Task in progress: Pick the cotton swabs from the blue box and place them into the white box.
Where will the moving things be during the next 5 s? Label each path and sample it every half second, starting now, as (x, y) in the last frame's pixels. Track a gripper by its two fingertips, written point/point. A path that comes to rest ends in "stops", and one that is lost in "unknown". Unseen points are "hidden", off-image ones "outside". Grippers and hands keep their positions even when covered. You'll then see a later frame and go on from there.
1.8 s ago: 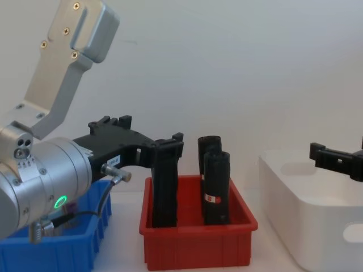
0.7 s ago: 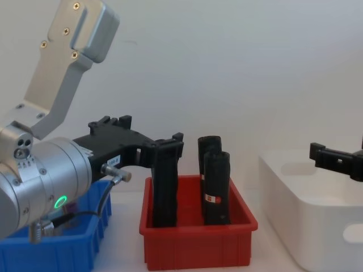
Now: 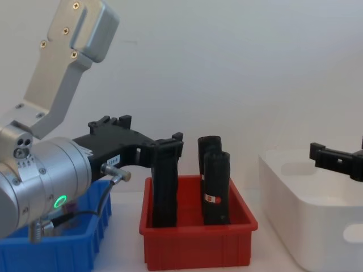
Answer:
cotton swab jar with light blue lid: (48, 230) (48, 230) (48, 230) (48, 230) (48, 230) (48, 230) (48, 229) (49, 229) (50, 228) (58, 207) (74, 178)
left gripper: (126, 121)/(179, 138) (114, 129)/(164, 145) (83, 148)/(130, 162) (56, 168)/(102, 181) (39, 187)/(83, 199) (31, 198)/(75, 209) (30, 204)/(66, 213) (33, 206)/(63, 215) (37, 207)/(64, 216) (46, 184)/(73, 192) (61, 152)/(88, 161)

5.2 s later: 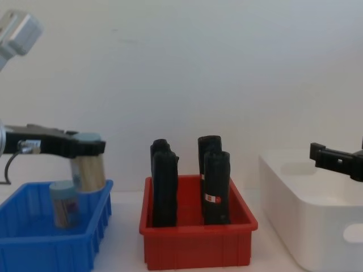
cotton swab jar with light blue lid: (87, 163) (134, 130) (186, 107) (222, 95) (240, 88) (246, 86) (248, 85) (248, 85) (248, 94) (245, 116) (245, 114)
left gripper: (75, 137)/(102, 147) (121, 102)/(147, 113) (175, 76)/(201, 87) (212, 62)/(239, 72) (231, 55)/(258, 64) (238, 52)/(265, 60) (240, 51)/(267, 60) (241, 51)/(267, 60) (240, 51)/(268, 60) (239, 50)/(269, 60) (236, 50)/(271, 61)
right gripper: (314, 151)/(362, 142) (314, 151)/(362, 142) (314, 151)/(362, 142) (303, 151)/(354, 140) (291, 154)/(341, 140) (278, 159)/(325, 141) (262, 142)/(306, 123) (244, 125)/(287, 105) (232, 117)/(273, 98) (227, 106)/(265, 92) (226, 102)/(263, 89)

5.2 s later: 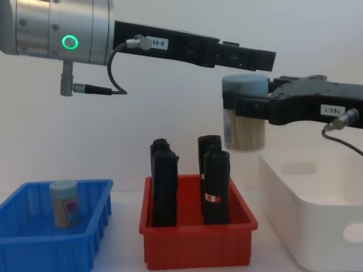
cotton swab jar with light blue lid: (245, 113) (280, 117) (319, 123) (354, 134) (362, 186) (360, 223) (360, 229) stops
left gripper: (235, 49)/(272, 61) (235, 49)/(272, 61) (235, 49)/(272, 61) (235, 49)/(272, 61) (235, 49)/(272, 61) (235, 49)/(272, 61) (232, 53)/(269, 65) (225, 61)/(263, 75) (215, 71)/(255, 87) (194, 87)/(237, 105) (171, 100)/(217, 119)
right gripper: (226, 100)/(262, 88) (262, 105)/(297, 93) (301, 111)/(336, 98) (346, 121)/(361, 109) (362, 138)/(362, 125) (360, 146)/(362, 134) (356, 147)/(362, 136) (350, 147)/(362, 137) (343, 148)/(362, 138) (327, 150)/(362, 141) (319, 151)/(362, 142)

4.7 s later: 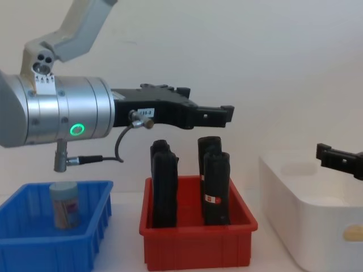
black bag roll with red and white label: (217, 200) (217, 200) (217, 200) (217, 200) (217, 200) (217, 200) (217, 200) (216, 200) (213, 196) (212, 171) (229, 121)
left gripper: (186, 94)/(230, 113) (162, 105)/(209, 124) (138, 116)/(188, 134) (129, 120)/(181, 138) stops
right gripper: (320, 151)/(362, 142) (317, 151)/(362, 142) (314, 151)/(362, 142) (305, 150)/(355, 140) (283, 152)/(330, 140) (253, 159)/(295, 145) (221, 169)/(259, 153) (201, 174)/(234, 160) (194, 171)/(221, 161) (196, 144)/(219, 137) (215, 92)/(239, 86)

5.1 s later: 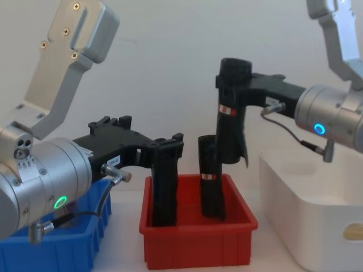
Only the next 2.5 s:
black bag roll with red and white label: (233, 111) (268, 107) (301, 135) hidden hidden hidden
right gripper: (218, 82)/(243, 76) (253, 76)/(278, 71) (282, 105)/(308, 99) (285, 117)/(318, 108) (288, 129)/(329, 118) (290, 137)/(335, 124)

